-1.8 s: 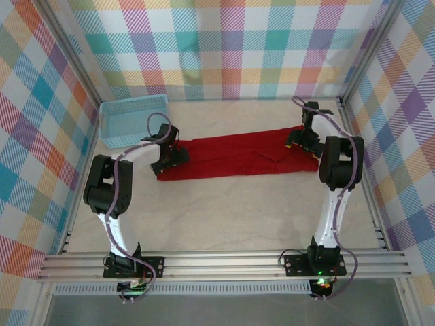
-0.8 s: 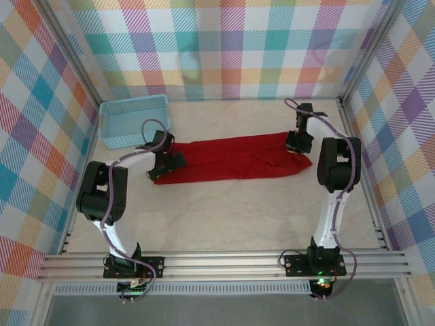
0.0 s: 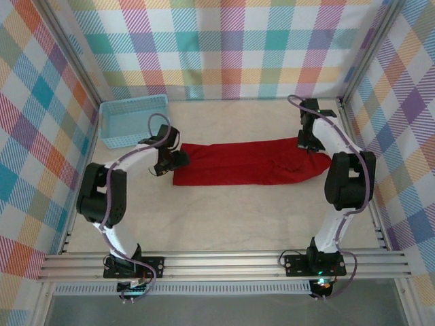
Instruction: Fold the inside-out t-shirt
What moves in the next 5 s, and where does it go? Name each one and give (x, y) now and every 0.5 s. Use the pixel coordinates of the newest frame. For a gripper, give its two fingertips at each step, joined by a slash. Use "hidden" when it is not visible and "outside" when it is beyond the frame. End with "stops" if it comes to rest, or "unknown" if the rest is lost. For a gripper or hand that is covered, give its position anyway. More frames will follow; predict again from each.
red t-shirt: (250, 163) (258, 159) (249, 163) (241, 168) (237, 170) (234, 173) (233, 173) (233, 171) (232, 171) (229, 173) (228, 181)
robot's left gripper: (167, 170)/(185, 163) (190, 178)/(205, 175) (196, 187)/(210, 183) (197, 186)/(206, 182) (198, 186)/(204, 184) (198, 186)/(204, 184) (198, 186)/(204, 184) (181, 180)/(193, 176) (223, 171)/(234, 168) (206, 180)/(215, 176) (199, 169)/(211, 167)
robot's right gripper: (311, 148)/(312, 148) (311, 129)/(312, 129) (282, 121)/(283, 121) (242, 143)/(242, 142) (225, 152)/(226, 152) (219, 157)/(219, 157) (209, 161)/(215, 160) (234, 138)/(247, 138) (245, 154)/(256, 155) (251, 160)/(262, 162) (250, 166)/(262, 168)

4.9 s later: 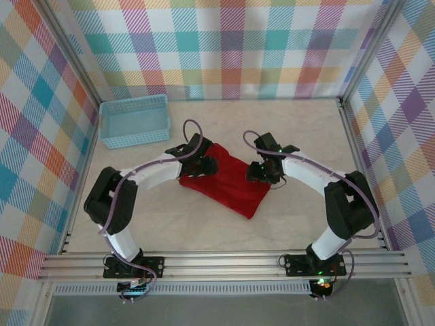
red t-shirt: (227, 181) (229, 185) (232, 189) (232, 190) (232, 190) (232, 190) (232, 192) (233, 175) (231, 126) (235, 143) (237, 168)
robot's left gripper: (201, 170)/(213, 168) (194, 185)/(206, 181) (202, 162)/(216, 160) (204, 170)/(216, 167) (212, 166)/(220, 163) (214, 166)/(218, 164) (214, 168)/(215, 167) (209, 160)/(210, 160) (206, 95)/(206, 95) (215, 161)/(215, 160) (216, 180)/(217, 180)
robot's right gripper: (251, 177)/(263, 179) (254, 179)/(266, 180) (253, 185)/(269, 187) (253, 171)/(266, 175) (252, 170)/(262, 173) (251, 171)/(255, 171) (246, 167)/(247, 167) (247, 155)/(248, 155) (258, 93)/(258, 93) (257, 149)/(258, 150) (260, 169)/(261, 169)

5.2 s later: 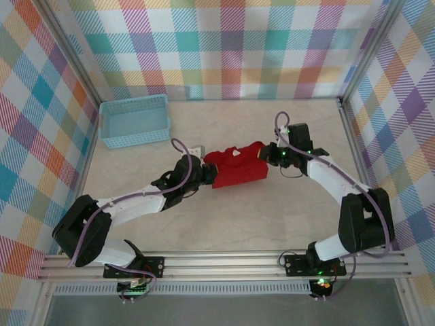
red t-shirt: (237, 165) (233, 164) (231, 145) (230, 146) (228, 146) (229, 145) (230, 143) (230, 141) (230, 141) (245, 132) (282, 129)
robot's left gripper: (214, 167)/(215, 167) (208, 167)/(209, 167) (207, 145)/(207, 145) (200, 154)/(207, 151) (200, 135)/(211, 132) (206, 138)/(210, 137) (207, 127)/(207, 127) (201, 124)/(210, 122) (169, 135)/(191, 127) (147, 157)/(170, 147) (139, 156)/(162, 146)
robot's right gripper: (259, 155)/(260, 155) (254, 156)/(255, 157) (251, 134)/(252, 134) (247, 139)/(254, 141) (247, 121)/(258, 123) (246, 130)/(248, 131) (251, 125)/(251, 125) (249, 121)/(260, 122) (221, 133)/(239, 129) (231, 134)/(249, 131) (273, 123)/(292, 122)

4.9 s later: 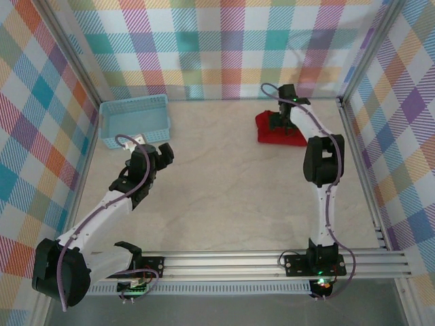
red t-shirt: (281, 129) (284, 128) (304, 126) (323, 124) stops
robot's left gripper: (140, 157)/(163, 147) (138, 156)/(160, 145) (136, 160)/(159, 149) (136, 160)/(159, 149) (135, 159)/(158, 149) (127, 162)/(151, 153) (133, 164)/(157, 161) (138, 162)/(161, 160) stops
robot's right gripper: (273, 126)/(292, 125) (232, 126)/(250, 125) (251, 128)/(267, 132) (280, 127)/(297, 133) (277, 117)/(296, 121) (289, 147)/(314, 151) (286, 161)/(309, 161) (285, 157)/(307, 156) stops

